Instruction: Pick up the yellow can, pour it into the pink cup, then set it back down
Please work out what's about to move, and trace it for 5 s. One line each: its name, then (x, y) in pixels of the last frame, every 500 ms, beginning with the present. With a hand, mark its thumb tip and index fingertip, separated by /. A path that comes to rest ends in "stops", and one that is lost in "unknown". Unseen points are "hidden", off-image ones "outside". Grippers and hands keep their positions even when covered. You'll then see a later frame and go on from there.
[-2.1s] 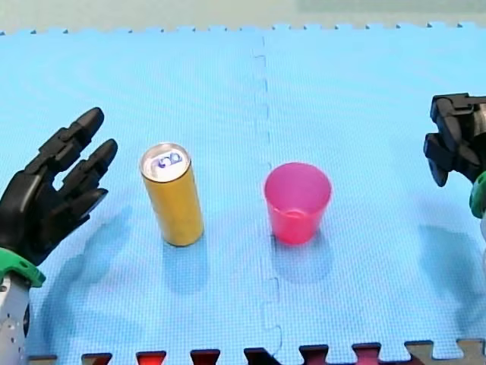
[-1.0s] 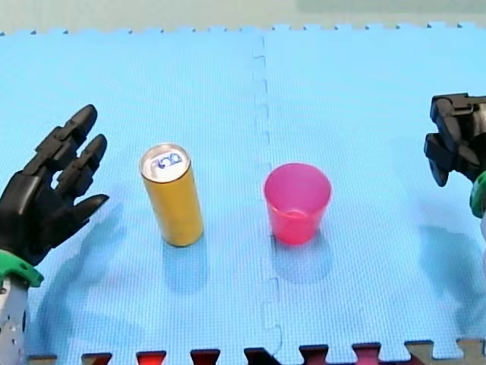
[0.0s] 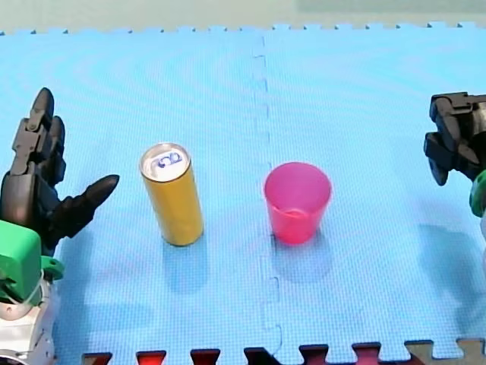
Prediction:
left hand: (118, 177)/(46, 88) (125, 190)/(67, 97) (128, 199)/(85, 105) (137, 205)/(105, 112) (145, 210)/(123, 118) (148, 205)/(126, 116) (150, 201)/(129, 115) (163, 210)/(142, 130) (169, 208)/(147, 129) (177, 207)/(155, 129) (188, 210)/(169, 130)

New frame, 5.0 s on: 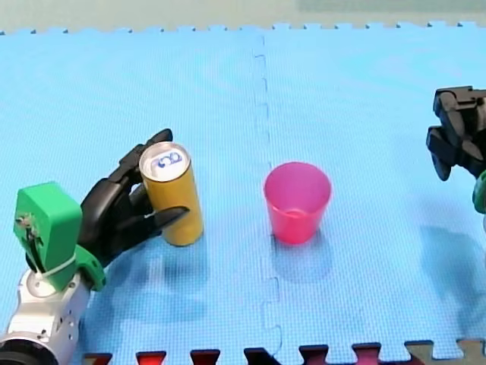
yellow can: (173, 195) (175, 195) (169, 187) (164, 185) (159, 166) (157, 135) (165, 121) (181, 104) (203, 96) (228, 110) (238, 126)
left hand: (188, 210)/(169, 130) (193, 214)/(178, 132) (185, 183)/(172, 132) (181, 181)/(163, 133) (177, 165)/(160, 112) (180, 139)/(162, 77) (192, 131)/(171, 65) (212, 122)/(192, 48) (239, 126)/(226, 46) (261, 144)/(257, 63) (264, 163)/(268, 85)
right hand: (464, 141)/(456, 145) (462, 142)/(454, 147) (460, 143)/(452, 148) (457, 143)/(449, 148) (453, 144)/(445, 148) (448, 146)/(439, 150) (444, 148)/(436, 152) (439, 150)/(431, 154) (434, 152)/(426, 156) stops

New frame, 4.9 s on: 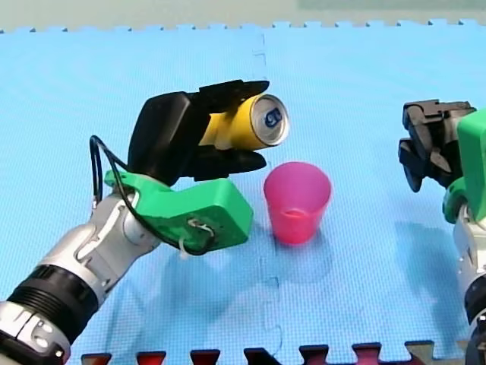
yellow can: (239, 125) (234, 130) (231, 131) (229, 132) (230, 131) (230, 128) (219, 122) (197, 116) (174, 111) (151, 119) (147, 134)
left hand: (266, 162)/(268, 84) (254, 166)/(267, 89) (251, 166)/(264, 89) (250, 167)/(264, 90) (249, 166)/(267, 91) (248, 163)/(268, 89) (242, 156)/(254, 80) (227, 143)/(217, 68) (213, 131)/(181, 55) (185, 130)/(139, 60) (173, 139)/(130, 75)

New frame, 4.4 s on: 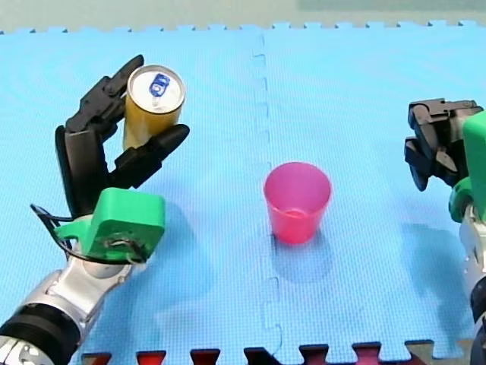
yellow can: (152, 116) (148, 130) (145, 145) (140, 156) (149, 174) (161, 182) (169, 183) (171, 177) (172, 187) (175, 191) (170, 193)
left hand: (188, 128)/(141, 56) (176, 136)/(132, 71) (164, 145)/(123, 87) (157, 155)/(119, 99) (177, 179)/(141, 117) (191, 189)/(157, 126) (196, 188)/(163, 126) (195, 179)/(161, 119) (200, 192)/(164, 131) (205, 199)/(169, 136) (200, 197)/(162, 137)
right hand: (437, 151)/(430, 157) (440, 153)/(433, 158) (443, 154)/(435, 158) (444, 154)/(437, 158) (444, 152)/(436, 157) (444, 150)/(436, 155) (446, 148)/(439, 153) (448, 148)/(440, 152) (449, 148)/(440, 152) (452, 148)/(443, 152) (456, 148)/(447, 152)

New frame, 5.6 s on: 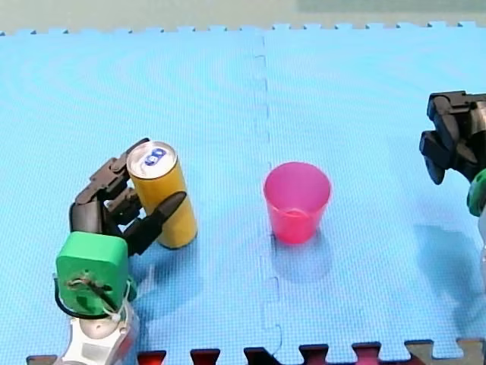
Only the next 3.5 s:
left hand: (185, 193)/(148, 139) (190, 203)/(148, 129) (193, 211)/(142, 124) (186, 216)/(138, 126) (175, 217)/(131, 124) (170, 217)/(127, 123) (165, 215)/(121, 121) (159, 212)/(116, 119)
right hand: (458, 144)/(449, 149) (456, 143)/(448, 148) (455, 144)/(447, 148) (455, 145)/(446, 149) (456, 146)/(448, 150) (456, 146)/(448, 151) (444, 147)/(436, 152) (431, 148)/(424, 153)

